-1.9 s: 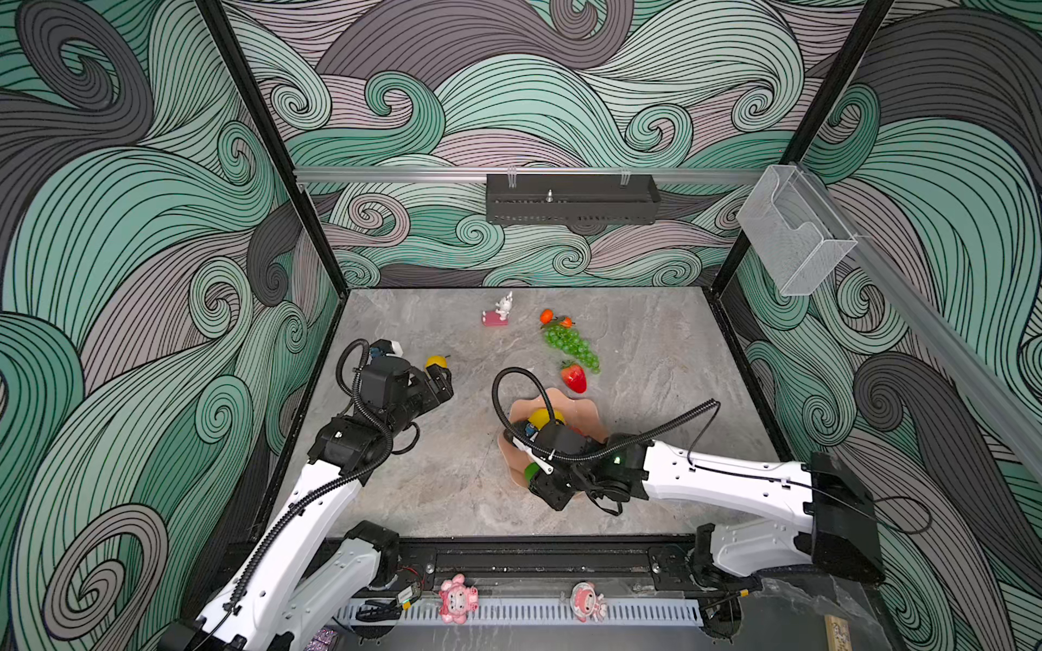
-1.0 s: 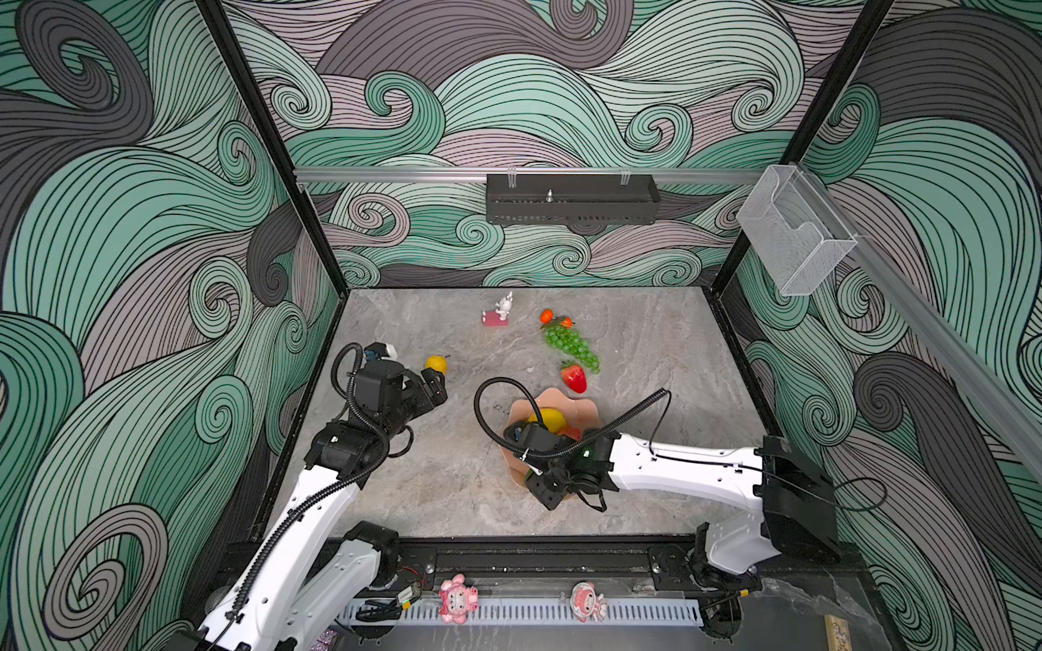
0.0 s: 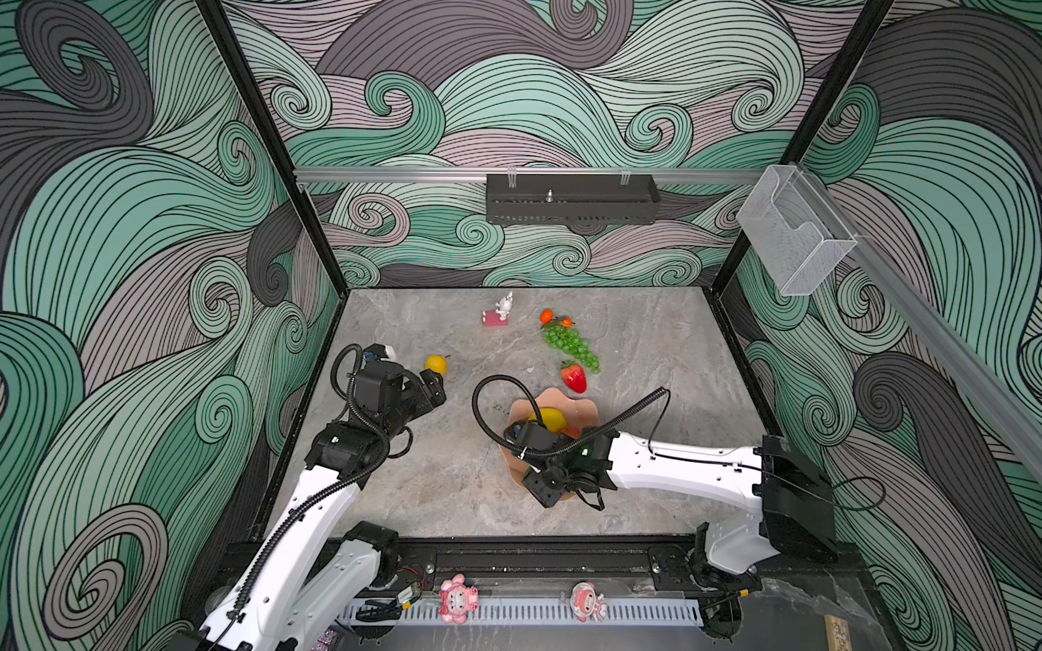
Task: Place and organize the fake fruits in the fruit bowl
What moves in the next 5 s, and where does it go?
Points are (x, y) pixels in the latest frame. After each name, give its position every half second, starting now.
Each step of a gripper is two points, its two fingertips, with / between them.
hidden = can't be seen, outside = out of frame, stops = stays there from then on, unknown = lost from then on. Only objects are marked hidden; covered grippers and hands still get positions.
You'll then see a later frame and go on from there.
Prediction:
yellow fake pear: (436, 366) (436, 366) (436, 366) (436, 366) hidden (436, 364) (451, 360) (486, 353) (524, 357) (565, 401) (575, 414)
robot's left gripper: (405, 394)/(440, 377) (414, 396)/(448, 379) (411, 384)/(443, 365) (412, 379)/(441, 365) (421, 374)/(447, 361) (427, 372)/(449, 362) (430, 371)/(447, 362) (446, 361)/(463, 352) (525, 360)/(543, 364) (560, 403)/(573, 422) (566, 410)/(578, 432)
robot's right gripper: (531, 489)/(548, 469) (535, 472)/(560, 446) (584, 445)/(618, 425) (593, 456)/(626, 438) (587, 457)/(620, 440) (584, 458)/(617, 441) (582, 457)/(615, 441) (582, 458)/(615, 441) (596, 430)/(631, 420) (590, 421)/(624, 415) (573, 418)/(601, 416)

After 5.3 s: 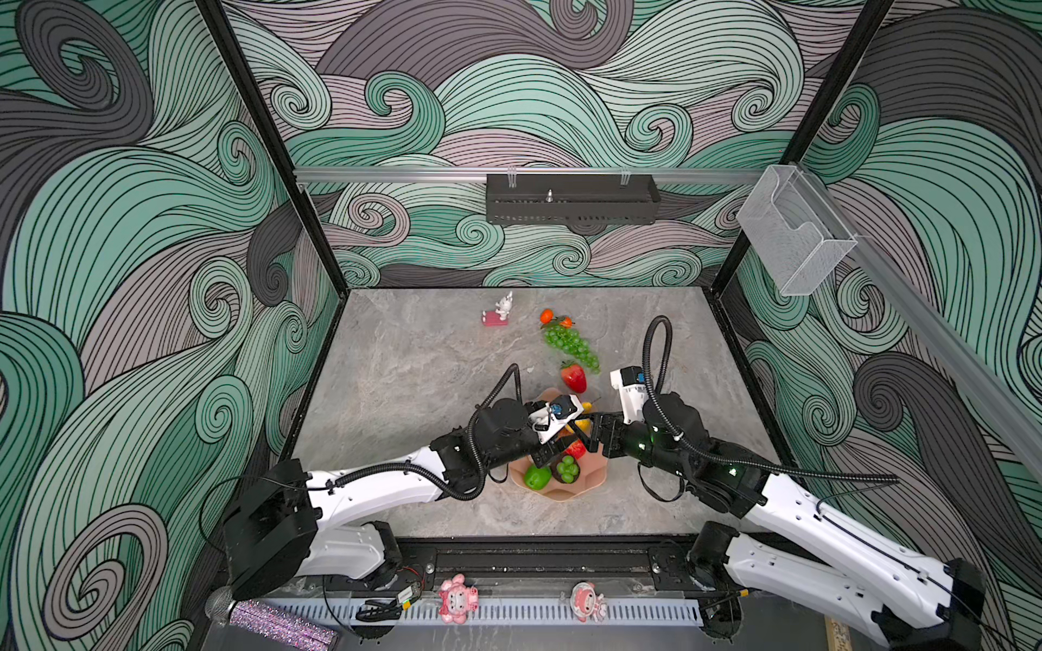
yellow fake pear: (581, 422) (578, 428) (576, 430) (570, 409) (558, 418) (545, 434) (574, 443) (593, 456) (593, 459) hidden hidden
robot's left gripper: (569, 411)/(581, 434) (569, 416)/(581, 441) (560, 405)/(581, 442) (491, 393)/(530, 420) (433, 400)/(477, 403) (425, 405)/(469, 404) stops
robot's right gripper: (569, 419)/(594, 418) (567, 421)/(583, 420) (566, 422)/(581, 419) (561, 407)/(578, 402) (547, 414)/(564, 407) (531, 437)/(547, 427) (571, 444)/(589, 435) (582, 456)/(600, 448) stops

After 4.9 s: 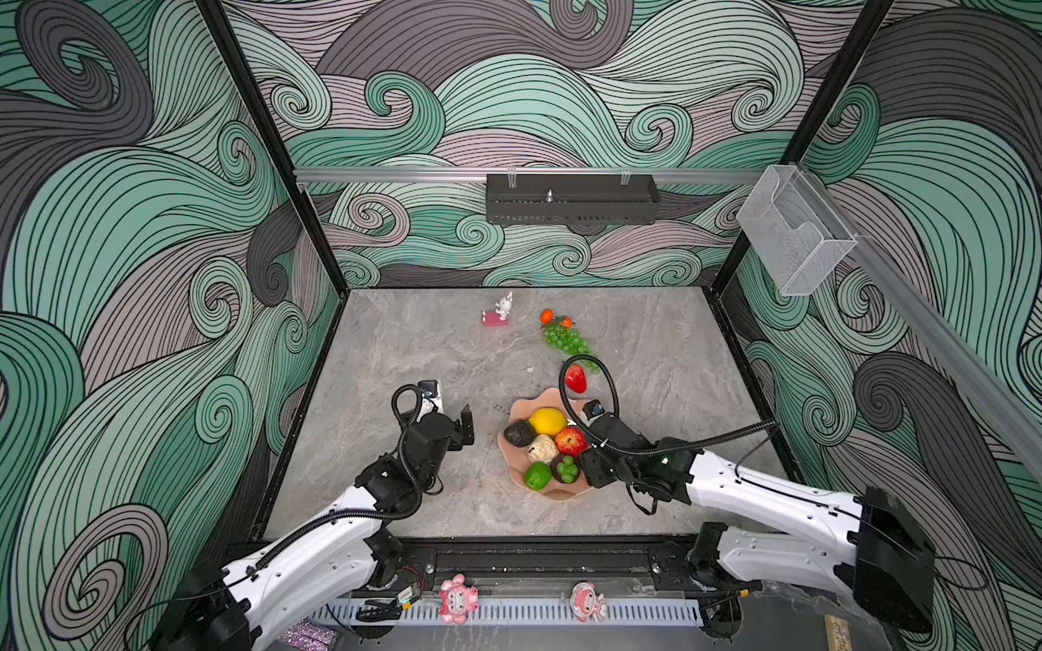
red fake strawberry: (573, 378) (573, 378) (573, 378) (573, 378) (573, 378) (573, 378) (573, 369) (555, 373) (534, 412) (529, 415) (526, 418)
robot's left gripper: (424, 408)/(467, 407) (426, 408)/(468, 407) (429, 408)/(472, 410) (434, 410)/(476, 416) (439, 409)/(480, 416) (441, 409)/(481, 416) (444, 412)/(484, 419) (463, 386)/(498, 388) (504, 390)/(523, 393) (514, 404)/(524, 406) (507, 401)/(521, 402)
robot's right gripper: (579, 460)/(603, 450) (583, 441)/(615, 429) (577, 389)/(608, 382) (571, 384)/(597, 380) (564, 382)/(587, 379) (566, 381)/(585, 378) (566, 374)/(584, 370) (551, 383)/(567, 376) (531, 426)/(544, 414) (525, 430)/(536, 417) (523, 433)/(534, 419)

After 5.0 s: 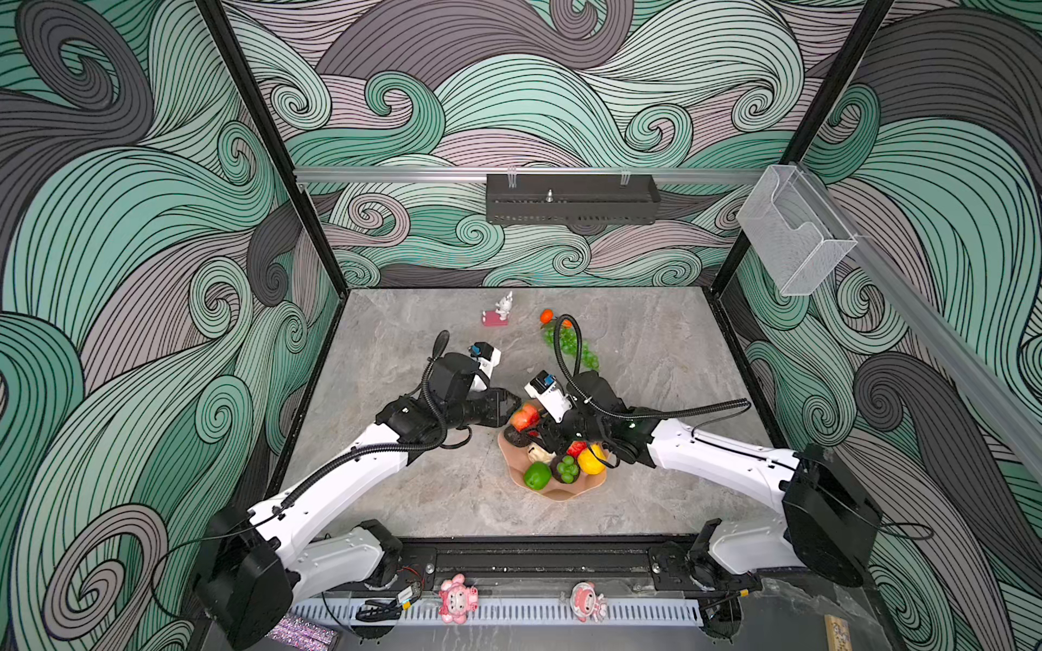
red fake strawberry: (526, 418) (523, 420) (523, 422) (519, 422) (514, 442) (513, 448) (511, 456) stops
robot's left gripper: (507, 401)/(521, 402) (505, 403)/(516, 404) (515, 408)/(520, 408) (516, 409)/(517, 409) (507, 429)/(508, 429) (510, 439)/(511, 440) (507, 448)/(509, 448) (507, 446)/(513, 449) (506, 448)/(513, 450) (465, 408)/(490, 414) (446, 420)/(475, 425)
robot's right gripper: (523, 433)/(534, 419) (521, 436)/(532, 421) (520, 437)/(532, 422) (520, 438)/(536, 419) (540, 445)/(562, 417) (551, 444)/(578, 417) (551, 444)/(580, 417) (552, 444)/(580, 417) (555, 442)/(585, 416) (577, 378)/(614, 369) (570, 334)/(596, 333)

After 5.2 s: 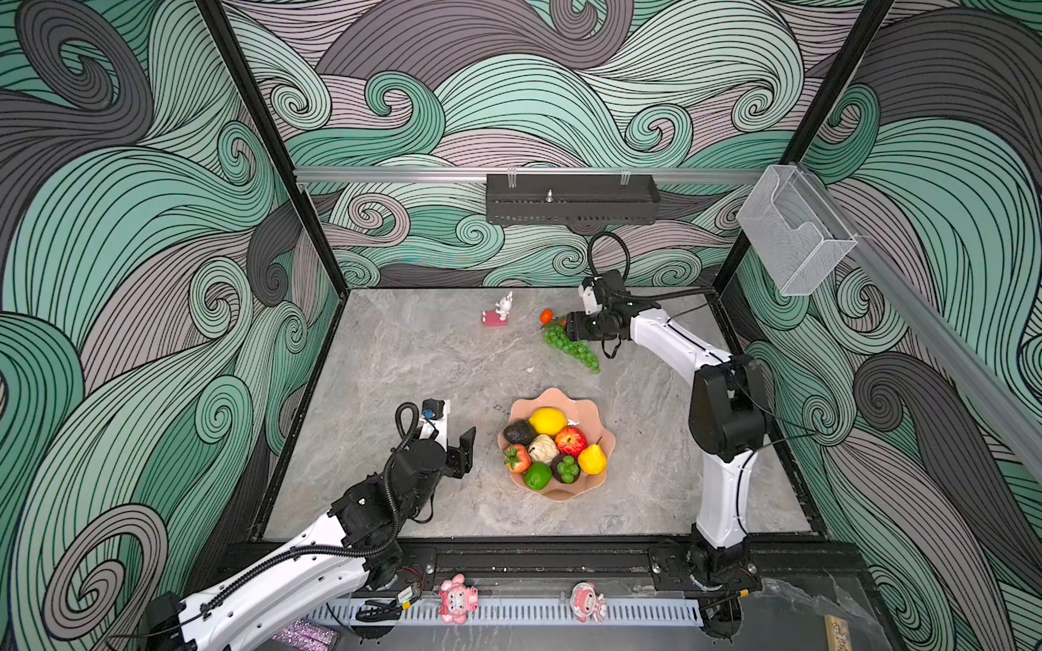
pair of small oranges on a stem: (555, 321) (555, 321) (555, 321) (555, 321) (555, 320) (557, 317) (559, 316) (560, 316) (560, 316) (564, 316) (577, 317)
robot's right gripper: (566, 330)/(590, 329) (576, 316)/(593, 315) (565, 316)/(581, 314) (558, 321)/(575, 319) (558, 321)/(573, 321) (564, 321)/(574, 321) (579, 319)/(591, 320) (570, 301)/(583, 303) (563, 315)/(576, 319) (564, 316)/(575, 320) (579, 316)/(591, 320)

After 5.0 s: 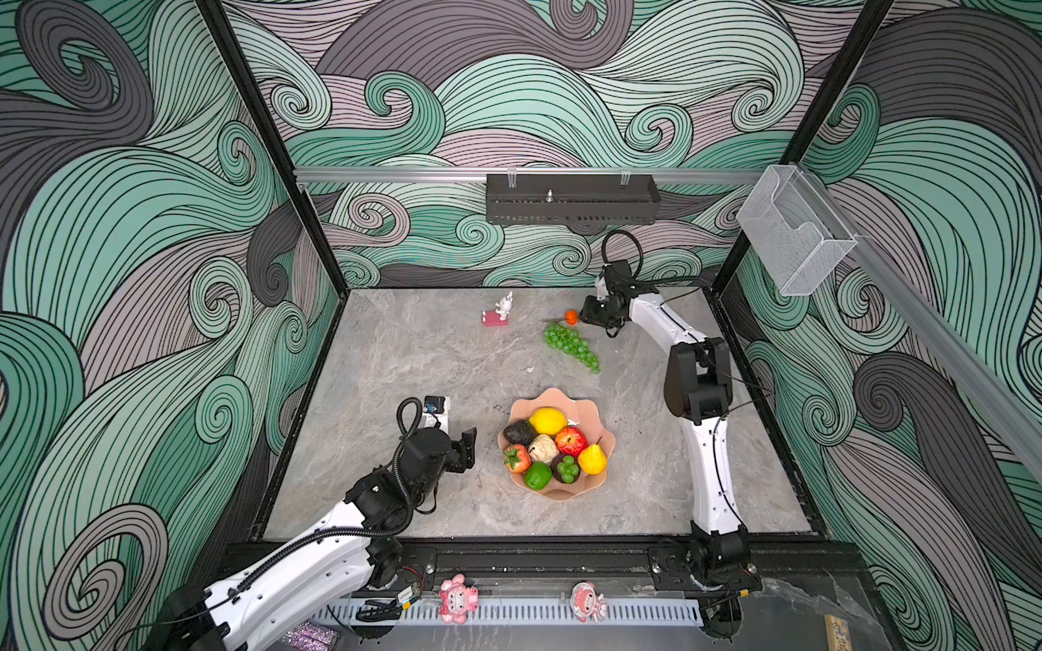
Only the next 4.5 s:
pair of small oranges on a stem: (578, 317) (593, 334) (558, 376) (541, 409) (531, 424) (522, 436) (519, 438) (520, 438) (522, 433) (523, 425)
robot's left gripper: (443, 428)/(475, 430) (460, 408)/(492, 409) (478, 386)/(508, 388) (504, 394)/(526, 397) (527, 408)/(541, 410) (531, 411)/(544, 413) (532, 416)/(540, 417) (534, 415)/(536, 415) (532, 409)/(533, 410) (539, 397)/(540, 397)
robot's right gripper: (581, 316)/(593, 319) (594, 332)/(606, 334) (563, 379)/(576, 373) (542, 424)/(552, 411) (532, 437)/(540, 421) (527, 443)/(535, 427) (524, 443)/(532, 428) (525, 442)/(533, 427) (527, 438)/(541, 415) (554, 432)/(583, 404)

